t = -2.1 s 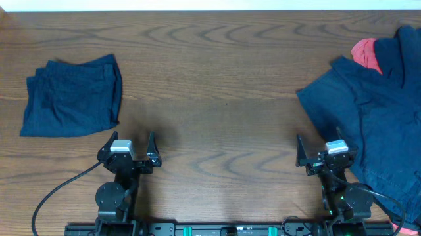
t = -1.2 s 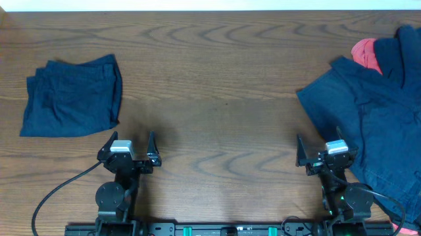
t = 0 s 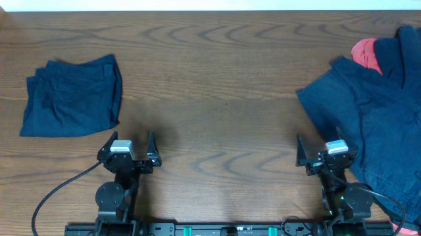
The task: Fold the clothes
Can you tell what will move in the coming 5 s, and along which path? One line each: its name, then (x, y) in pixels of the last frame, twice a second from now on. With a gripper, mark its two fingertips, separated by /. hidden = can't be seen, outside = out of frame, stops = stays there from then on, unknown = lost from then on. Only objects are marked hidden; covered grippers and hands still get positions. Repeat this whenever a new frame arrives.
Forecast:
blue shorts: (380, 117) (380, 117) (380, 117) (380, 117) (380, 117) (380, 117) (368, 110) (354, 105) (346, 104) stops
red garment: (389, 105) (389, 105) (389, 105) (389, 105) (389, 105) (389, 105) (378, 101) (367, 98) (360, 97) stops
black garment: (408, 134) (408, 134) (408, 134) (408, 134) (408, 134) (408, 134) (398, 133) (388, 131) (383, 130) stops
robot's left gripper: (116, 133)/(152, 133) (118, 134)/(152, 133) (118, 127)/(152, 125) (126, 126)/(159, 123) (128, 126)/(160, 123) (128, 126)/(160, 123) (128, 125)/(160, 122) (128, 121)/(160, 119) (130, 117)/(162, 113) (151, 119)/(180, 117) (152, 126)/(181, 124)
robot's right gripper: (299, 135)/(335, 127) (298, 134)/(333, 129) (309, 125)/(345, 127) (304, 103)/(337, 100) (300, 110)/(323, 107) (310, 110)/(310, 110) (275, 79)/(275, 79) (242, 72)/(245, 72) (277, 76)/(310, 76) (301, 127)/(334, 128) (297, 153)/(330, 153)

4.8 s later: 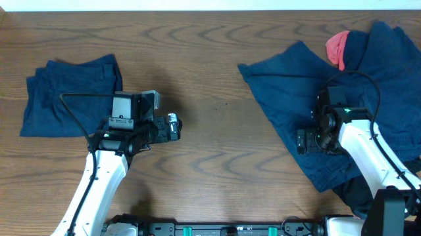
blue shorts: (346, 104) (346, 104) (346, 101) (336, 99) (313, 102) (296, 104) (293, 104) (293, 104) (287, 107) (270, 111) (254, 109)
black garment: (383, 130) (383, 130) (383, 130) (382, 129) (380, 127) (380, 127) (380, 127) (380, 127) (379, 127) (377, 125) (376, 122)
robot's left gripper: (152, 125)/(181, 123) (152, 127)/(181, 125) (152, 128)/(181, 126) (152, 128)/(181, 126) (152, 128)/(181, 126) (150, 128)/(179, 126) (157, 131)/(185, 129) (187, 135)/(213, 135) (219, 150)/(223, 151) (157, 129)/(158, 129) (144, 128)/(151, 124)
robot's right gripper: (302, 149)/(335, 150) (295, 161)/(325, 157) (315, 160)/(315, 160) (286, 130)/(286, 130) (241, 146)/(242, 145) (209, 132)/(215, 129) (236, 121)/(266, 110) (275, 115)/(309, 111) (285, 118)/(320, 116) (334, 118)/(342, 120) (342, 130)/(342, 130)

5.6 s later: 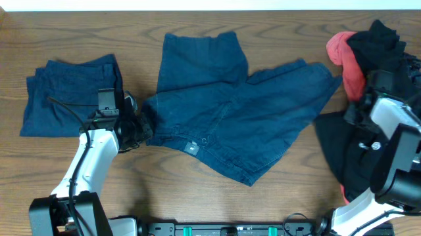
blue shorts: (234, 107) (234, 107) (234, 107) (234, 107) (233, 107) (233, 107) (236, 111) (240, 111) (242, 111) (246, 110) (250, 109)
red garment: (351, 88) (378, 102) stops
black garment: (375, 119) (394, 118) stops
robot's left gripper: (145, 130)/(152, 127) (144, 131)/(152, 127) (144, 131)/(152, 127) (144, 131)/(152, 127) (144, 131)/(152, 127) (145, 125)/(145, 125) (131, 85)/(131, 84) (127, 107)/(139, 100) (168, 121)/(182, 115) (191, 130)/(204, 123) (203, 126)/(212, 120)
robot's right gripper: (365, 122)/(365, 122) (413, 147)/(413, 147) (356, 90)/(369, 96) (332, 90)/(345, 95) (324, 83)/(336, 88) (331, 106)/(331, 106) (349, 135)/(349, 135) (349, 136)/(361, 143) (344, 124)/(356, 130) stops

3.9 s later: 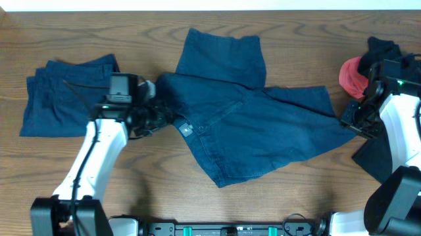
blue shorts: (241, 111) (245, 110) (249, 109) (251, 108) (253, 108) (242, 120) (228, 130) (228, 130) (232, 129) (252, 123) (263, 119)
robot's left gripper: (161, 119)/(175, 113) (190, 127)/(203, 120) (202, 125)/(211, 119) (199, 114)/(206, 109) (206, 117)/(214, 113) (194, 147)/(195, 147) (166, 144)/(167, 144) (166, 145)/(167, 145) (166, 149)/(166, 149) (168, 127)/(168, 127) (179, 104)/(183, 104)
robot's right gripper: (345, 126)/(358, 132) (342, 124)/(354, 130) (342, 124)/(354, 130) (342, 124)/(354, 130) (342, 124)/(354, 130) (332, 116)/(343, 119) (272, 78)/(294, 76) (255, 69)/(270, 70) (252, 71)/(252, 71) (296, 77)/(296, 77) (313, 93)/(317, 95)

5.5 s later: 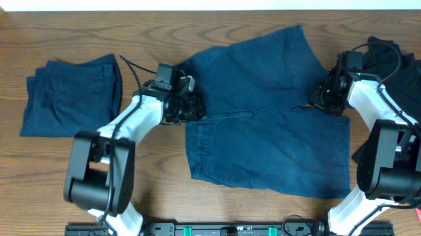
blue shorts: (263, 119) (263, 119) (263, 119) (268, 119) (258, 122) (243, 122) (231, 122) (227, 121) stops
robot's left gripper: (193, 112)/(205, 111) (198, 114)/(209, 113) (200, 112)/(210, 111) (212, 111)/(216, 111) (202, 121)/(202, 120) (180, 111)/(181, 111) (172, 111)/(172, 111) (168, 107)/(169, 107) stops
robot's right gripper: (311, 102)/(316, 105) (311, 104)/(316, 107) (311, 105)/(316, 108) (311, 105)/(316, 108) (313, 103)/(320, 107) (328, 76)/(335, 79) (317, 81)/(323, 84) (308, 75)/(314, 77) (295, 77)/(303, 78) (282, 81)/(287, 82) (290, 73)/(296, 74)

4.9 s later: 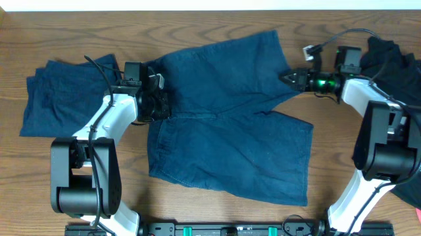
blue shorts: (226, 121) (226, 121) (226, 121) (226, 121) (226, 121) (226, 121) (226, 121) (225, 122) (224, 123) (222, 123) (208, 118)
robot's left gripper: (167, 108)/(168, 108) (167, 109)/(168, 108) (167, 109)/(168, 108) (167, 109)/(168, 108) (167, 109)/(168, 109) (167, 109)/(168, 109) (167, 109)/(168, 109) (165, 112)/(165, 112) (164, 112)/(165, 112) (163, 112)/(163, 112) (148, 93)/(149, 93)
robot's right gripper: (283, 75)/(287, 76) (318, 75)/(323, 77) (293, 84)/(300, 84) (294, 83)/(302, 83) (301, 84)/(310, 84) (298, 87)/(306, 87) (296, 89)/(305, 89) (304, 87)/(315, 87) (291, 86)/(302, 86) (289, 87)/(301, 86) (301, 91)/(315, 90)

